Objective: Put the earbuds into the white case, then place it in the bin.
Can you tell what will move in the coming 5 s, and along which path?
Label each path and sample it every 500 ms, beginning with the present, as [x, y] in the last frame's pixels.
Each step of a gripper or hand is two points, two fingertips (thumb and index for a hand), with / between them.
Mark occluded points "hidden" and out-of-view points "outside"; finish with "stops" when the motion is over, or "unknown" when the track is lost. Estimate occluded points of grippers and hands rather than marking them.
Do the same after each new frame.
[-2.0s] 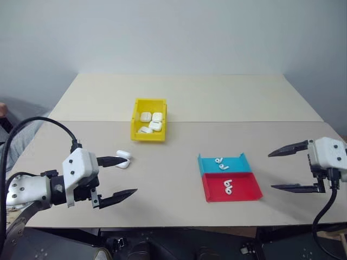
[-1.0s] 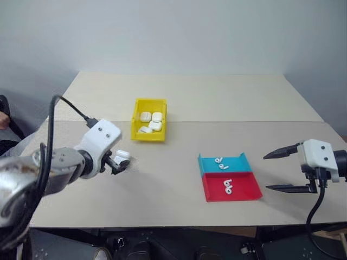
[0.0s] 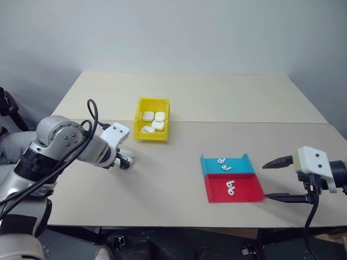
white earbud charging case: [125, 159] [126, 159] [127, 159] [126, 158] [125, 157] [132, 148] [150, 144] [161, 159] [169, 171] stops
left gripper: [118, 156]/[129, 165] [119, 158]/[132, 165] [120, 158]/[133, 164] [119, 159]/[132, 164] [118, 158]/[130, 163] [124, 148]/[138, 156] [142, 141]/[158, 154] [153, 154]/[170, 169] [162, 165]/[179, 182] stops
right gripper: [262, 167]/[263, 195] [265, 167]/[265, 195] [267, 165]/[266, 192] [266, 166]/[265, 192] [266, 166]/[264, 192] [265, 162]/[264, 189] [258, 159]/[261, 187] [242, 170]/[248, 194] [228, 178]/[238, 198] [224, 181]/[233, 194] [225, 184]/[232, 194]
human hand: outside outside [15, 103]/[12, 109] [13, 104]/[11, 110] [10, 105]/[8, 110] [8, 104]/[7, 110] [7, 105]/[6, 110] stops

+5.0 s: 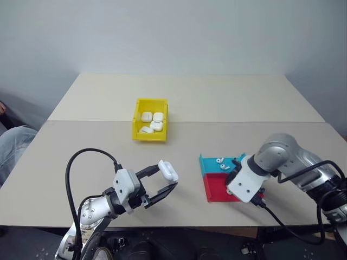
white earbud charging case: [168, 172] [168, 172] [168, 172] [168, 172] [168, 172] [174, 161] [190, 149] [194, 153] [194, 157] [194, 159] [176, 166]
white earbud: [230, 191] [230, 191] hidden hidden hidden [222, 163] [213, 113] [204, 134] [195, 144] [194, 151] [177, 159]
left gripper: [161, 166]/[178, 183] [160, 167]/[177, 183] [161, 167]/[177, 183] [161, 167]/[177, 183] [161, 167]/[177, 183] [167, 155]/[185, 172] [182, 144]/[202, 165] [186, 146]/[206, 171] [187, 150]/[207, 174] [187, 152]/[205, 176] [171, 158]/[185, 180]
right gripper: [225, 184]/[232, 194] [225, 185]/[231, 193] [225, 185]/[231, 193] [226, 186]/[230, 193] [226, 187]/[230, 192] [218, 158]/[221, 167] [209, 107]/[208, 118] [199, 128]/[199, 140] [192, 136]/[192, 149] [193, 132]/[193, 155] [208, 139]/[209, 157]

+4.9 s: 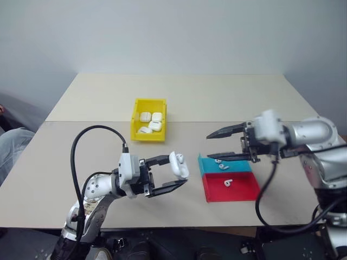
white earbud charging case: [179, 166] [166, 166] [167, 169] [167, 171] [167, 171] [168, 171] [168, 171] [168, 170] [171, 167] [186, 154] [198, 151]
white earbud: [179, 159] [167, 160] [167, 163] [168, 164] [168, 165] [168, 165] [168, 165] [168, 164] [171, 161] [186, 147] [199, 143]
white earbud: [219, 160] [220, 161] [219, 160] [219, 160] [219, 160] [219, 160] [219, 160] [219, 160] [219, 154] [219, 123] [219, 132]
left gripper: [173, 158]/[188, 180] [161, 160]/[175, 179] [161, 163]/[175, 181] [162, 164]/[175, 182] [162, 165]/[176, 183] [162, 165]/[176, 183] [162, 164]/[176, 183] [162, 163]/[176, 182] [165, 161]/[179, 180] [178, 147]/[195, 167] [191, 143]/[209, 165]
right gripper: [206, 138]/[207, 156] [214, 147]/[219, 160] [213, 152]/[221, 162] [214, 154]/[222, 163] [212, 155]/[221, 164] [213, 155]/[221, 164] [214, 156]/[220, 163] [215, 157]/[219, 163] [216, 151]/[219, 157] [218, 118]/[216, 128] [220, 127]/[216, 136]
human hand: [4, 109]/[2, 114] [4, 106]/[2, 110] outside [2, 107]/[1, 112] [3, 107]/[1, 112] [4, 107]/[3, 112] [5, 106]/[3, 112] [7, 106]/[4, 111] [7, 105]/[5, 110] [11, 104]/[9, 110] [12, 105]/[9, 110]

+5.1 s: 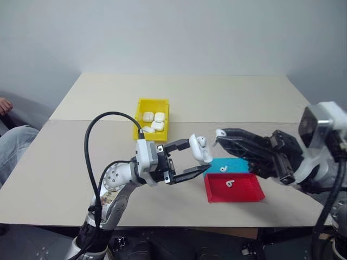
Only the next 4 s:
white earbud charging case: [201, 150] [201, 151] [201, 152] [198, 167] [200, 165] [194, 153] [153, 114] [153, 120] [151, 122]
white earbud: [202, 142] [202, 143] [202, 145] [201, 161] hidden hidden hidden hidden hidden
white earbud: [219, 135] [209, 152] [207, 157] [203, 171] hidden hidden hidden hidden hidden
left gripper: [194, 142]/[211, 165] [194, 143]/[211, 166] [195, 145]/[210, 169] [195, 158]/[203, 180] [197, 156]/[205, 178] [190, 144]/[199, 165] [146, 108]/[161, 108] [140, 105]/[168, 106] [139, 136]/[151, 160]
right gripper: [220, 130]/[216, 139] [209, 146]/[206, 154] [208, 149]/[203, 166] [210, 149]/[210, 157] [185, 169]/[185, 171] [198, 156]/[198, 158] [206, 146]/[206, 148] [210, 151]/[210, 153] [252, 161]/[252, 162]
human hand: [12, 105]/[9, 110] [12, 105]/[10, 109] [13, 103]/[11, 109] [11, 105]/[9, 109] [4, 99]/[2, 102] [6, 99]/[4, 103] [5, 99]/[3, 103] [3, 98]/[1, 101] outside

